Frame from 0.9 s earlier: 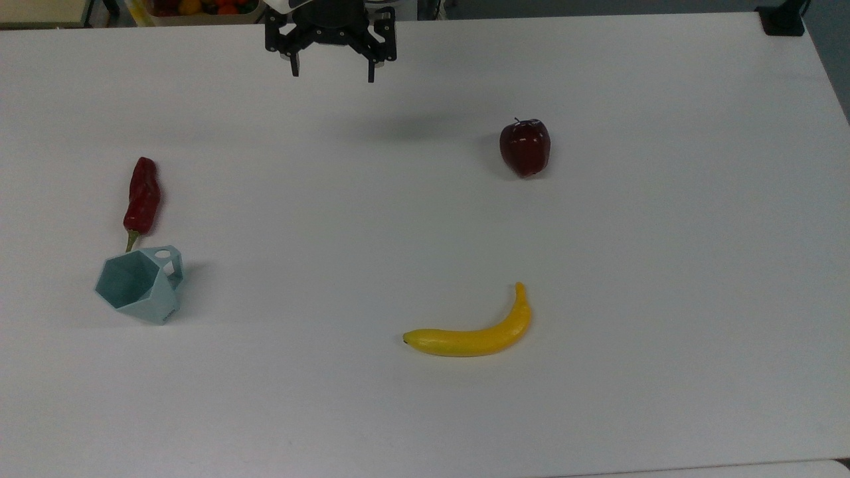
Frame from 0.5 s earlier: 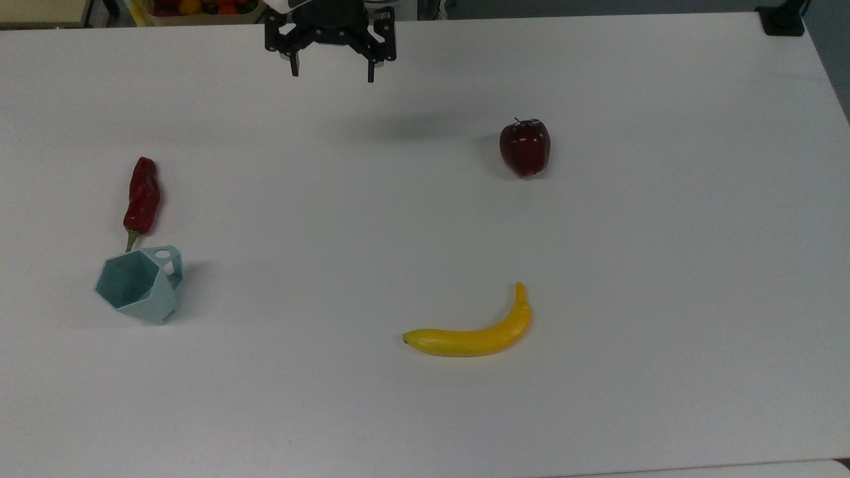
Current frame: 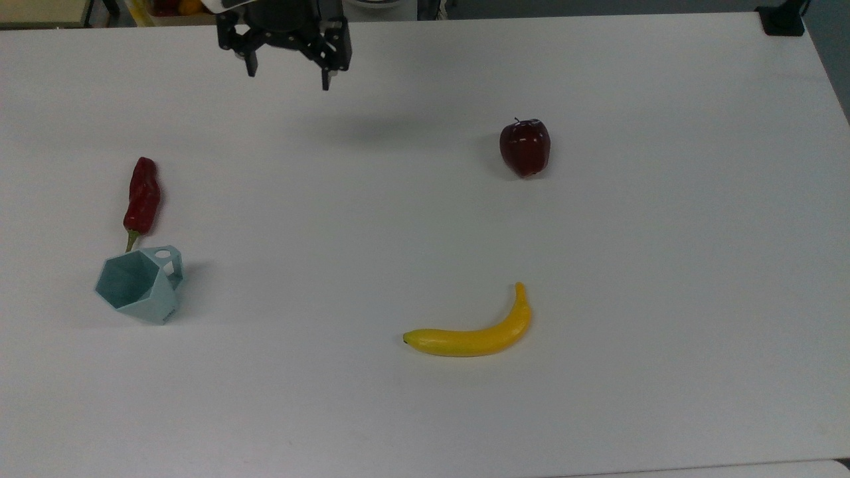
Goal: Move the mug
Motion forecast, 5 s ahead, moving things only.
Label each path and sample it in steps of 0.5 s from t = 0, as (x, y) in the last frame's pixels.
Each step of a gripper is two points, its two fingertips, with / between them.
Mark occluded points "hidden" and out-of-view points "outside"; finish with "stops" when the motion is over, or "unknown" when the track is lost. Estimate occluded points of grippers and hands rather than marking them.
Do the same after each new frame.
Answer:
light blue hexagonal mug: (141, 284) (141, 284) (141, 284) (141, 284) (140, 285) (138, 287) (194, 263) (311, 201) (373, 165) (373, 159) (371, 157)
gripper: (256, 73)/(323, 85) (196, 141)/(250, 170) (156, 202)/(200, 234) (160, 244)/(200, 273) (168, 262)/(189, 278) (170, 266)/(182, 274) (199, 251)/(212, 259) (335, 181)/(351, 185) (379, 142)/(394, 145) (368, 129)/(397, 135) (358, 91)/(416, 102)

